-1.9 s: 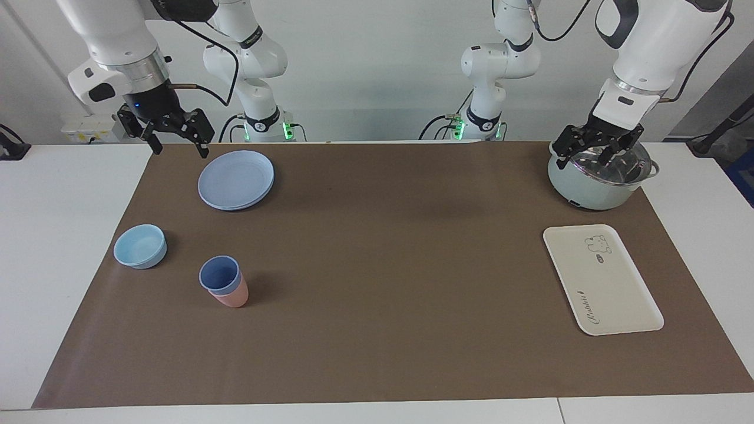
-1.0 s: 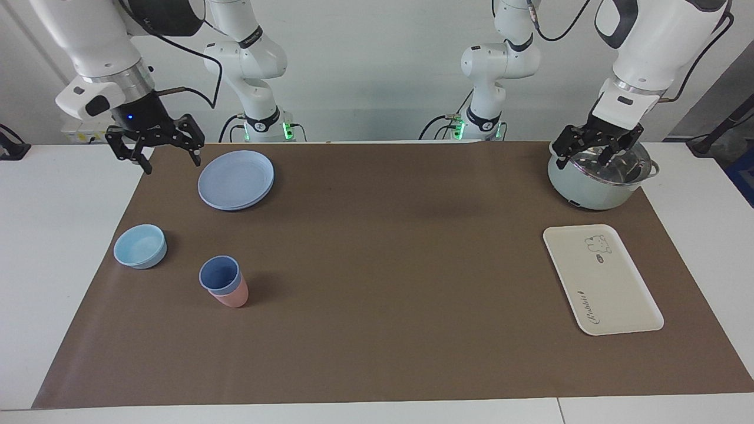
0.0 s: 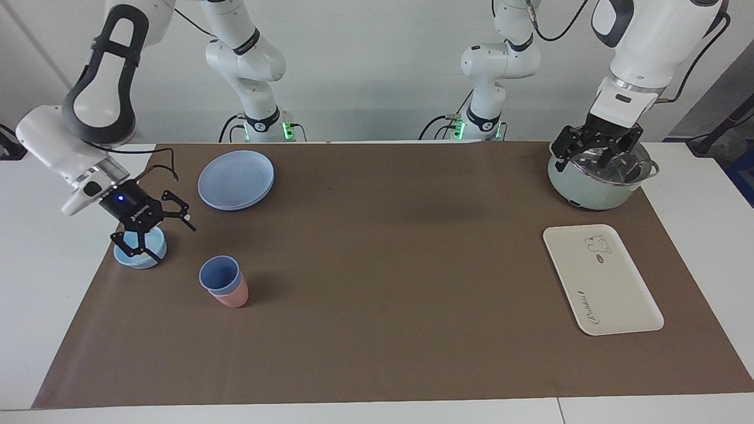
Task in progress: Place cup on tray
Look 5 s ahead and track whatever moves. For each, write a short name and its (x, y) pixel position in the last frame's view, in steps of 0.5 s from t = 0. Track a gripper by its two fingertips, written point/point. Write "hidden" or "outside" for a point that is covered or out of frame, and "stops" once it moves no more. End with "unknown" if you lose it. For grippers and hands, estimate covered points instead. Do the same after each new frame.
blue cup: (223, 280) (223, 280) (223, 281) (225, 283) (229, 281) (229, 282) (229, 263) (259, 224) (297, 208) (328, 199) (337, 197)
pink cup: (227, 287) (227, 287) (228, 287) (230, 287) (234, 288) (233, 289) (232, 270) (257, 232) (289, 215) (315, 206) (316, 206)
robot's left gripper: (561, 168)/(601, 165) (562, 175)/(602, 171) (561, 176)/(602, 174) (559, 178)/(601, 175) (560, 179)/(601, 176) (561, 181)/(602, 178) (531, 186)/(563, 187) (463, 206)/(480, 208) (385, 219)/(404, 223) (352, 208)/(371, 213) (347, 207)/(351, 208)
robot's right gripper: (162, 260)/(194, 232) (189, 285)/(215, 255) (199, 299)/(225, 269) (213, 302)/(238, 272) (223, 305)/(248, 275) (231, 304)/(252, 279) (221, 295)/(244, 268) (249, 249)/(272, 222) (296, 227)/(319, 202) (309, 223)/(329, 200) (309, 223)/(328, 201)

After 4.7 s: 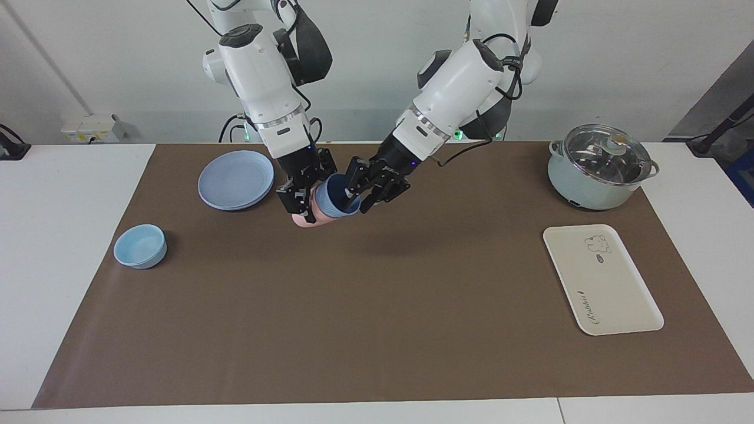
blue cup: (332, 198) (339, 196) (360, 197) (485, 231) (590, 234) (619, 250) (621, 270) (620, 275) stops
pink cup: (317, 206) (316, 206) (313, 207) (292, 216) (233, 250) (206, 280) (209, 291) (214, 292) stops
robot's left gripper: (344, 205)/(361, 210) (348, 207)/(351, 207) (379, 200)/(381, 200) (510, 227)/(512, 227) (618, 232)/(620, 231) (645, 242)/(646, 242) (642, 268)/(643, 267) (640, 272)/(648, 268) (643, 250)/(671, 242) (582, 222)/(624, 218) (569, 175)/(610, 172)
robot's right gripper: (313, 222)/(332, 199) (309, 223)/(329, 201) (313, 223)/(332, 201) (285, 233)/(310, 210) (222, 268)/(250, 241) (200, 299)/(224, 272) (202, 310)/(225, 283) (207, 310)/(233, 281) (201, 308)/(229, 277) (177, 278)/(210, 245) (187, 247)/(221, 216)

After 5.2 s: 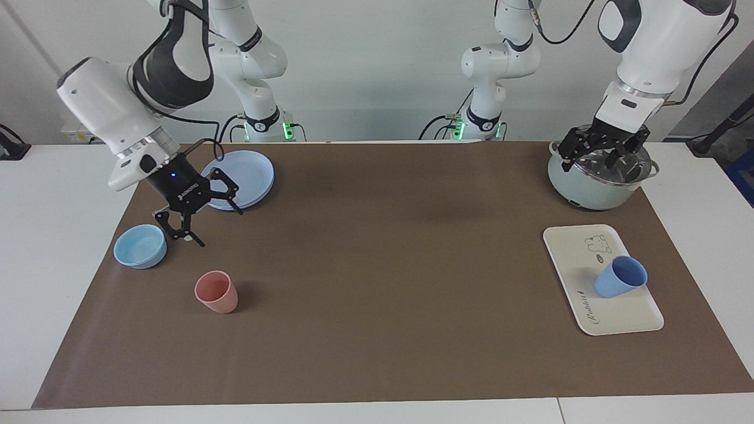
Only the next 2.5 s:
robot's right gripper: (205, 244)/(240, 215) (219, 225)/(261, 208) (187, 168)/(232, 166) (167, 147)/(211, 149) stops

